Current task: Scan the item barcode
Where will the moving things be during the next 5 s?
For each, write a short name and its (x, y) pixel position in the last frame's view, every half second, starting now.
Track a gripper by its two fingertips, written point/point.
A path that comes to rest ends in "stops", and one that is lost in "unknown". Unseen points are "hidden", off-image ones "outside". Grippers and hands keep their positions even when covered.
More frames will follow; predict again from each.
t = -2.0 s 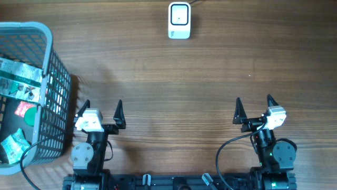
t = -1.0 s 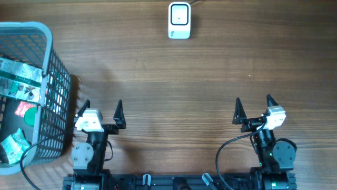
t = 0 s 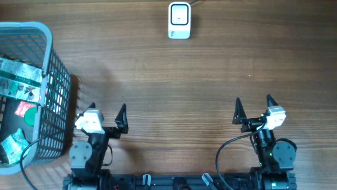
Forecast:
green-lidded jar: (32, 116) (32, 116) hidden hidden (32, 116) hidden hidden hidden hidden (17, 46) (123, 72)
robot's left gripper: (95, 104)/(122, 105) (85, 94)/(116, 98) (61, 68)/(93, 58) (0, 115)/(10, 79) (18, 124)/(23, 96) (34, 129)/(40, 103) (39, 125)/(42, 110) (33, 123)/(35, 107) outside (20, 57)/(26, 42) (134, 68)/(149, 62)

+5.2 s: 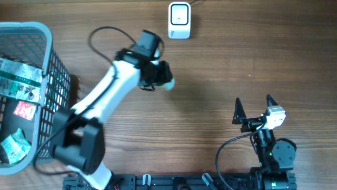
green-lidded jar: (165, 82) (177, 89) (176, 86) stops
robot's left gripper: (156, 79)/(170, 77) (168, 77)/(185, 82) (163, 74)/(187, 82) (117, 56)/(149, 58) (15, 75)/(48, 51) outside/(22, 60) (11, 110)/(29, 79) (10, 112)/(24, 82) (19, 124)/(28, 97) (23, 124)/(32, 98) (26, 125)/(35, 100)

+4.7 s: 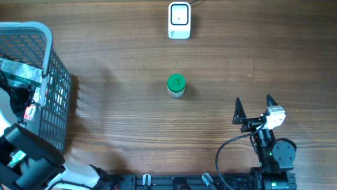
small red tissue pack: (26, 111) (27, 111) (27, 111) hidden hidden hidden hidden (22, 55) (63, 52) (89, 73) (115, 93)
robot's left gripper: (23, 124)/(31, 98) (28, 125)/(36, 101) (26, 124)/(35, 99) (29, 127)/(38, 103) (28, 124)/(34, 106) (32, 116)/(33, 114) (16, 84)/(17, 81) (12, 67)/(13, 65) (108, 55)/(110, 54) (145, 94)/(147, 94) (124, 105)/(149, 105)

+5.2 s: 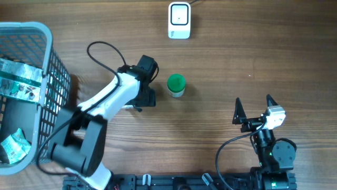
robot's left gripper: (122, 102)/(146, 102) (89, 50)/(122, 39) (66, 45)/(100, 28) outside (18, 124)/(13, 95) (35, 120)/(29, 93) (53, 114)/(60, 89) (58, 115)/(62, 90) (61, 111)/(63, 96) (35, 94)/(38, 76) (50, 107)/(56, 81)

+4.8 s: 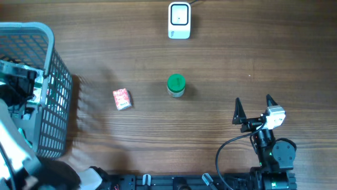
robot's left gripper: (33, 106)/(38, 77) (57, 109)/(65, 84) (63, 114)/(71, 92) (50, 93)/(51, 92) (38, 57)/(39, 56) (106, 48)/(108, 47) (127, 79)/(129, 77) (135, 96)/(158, 86) (23, 48)/(43, 17) (23, 109)/(29, 82) (47, 97)/(49, 91)

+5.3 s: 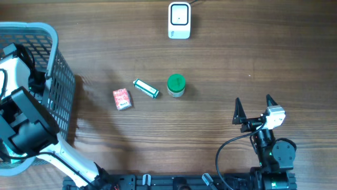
large green and white pouch: (26, 87) (30, 69) (33, 52) (34, 38) (59, 30) (159, 52) (217, 76) (219, 88) (219, 93) stops
grey plastic basket: (23, 98) (28, 99) (34, 99) stops
robot's left gripper: (49, 96)/(49, 96) (45, 92)/(45, 92) (55, 64)/(55, 64) (51, 51)/(51, 50) (78, 45)/(78, 45) (182, 66)/(182, 66) (202, 94)/(222, 108) (178, 52)/(205, 66) (143, 59)/(174, 67) (10, 119)/(13, 82) (48, 148)/(38, 126)

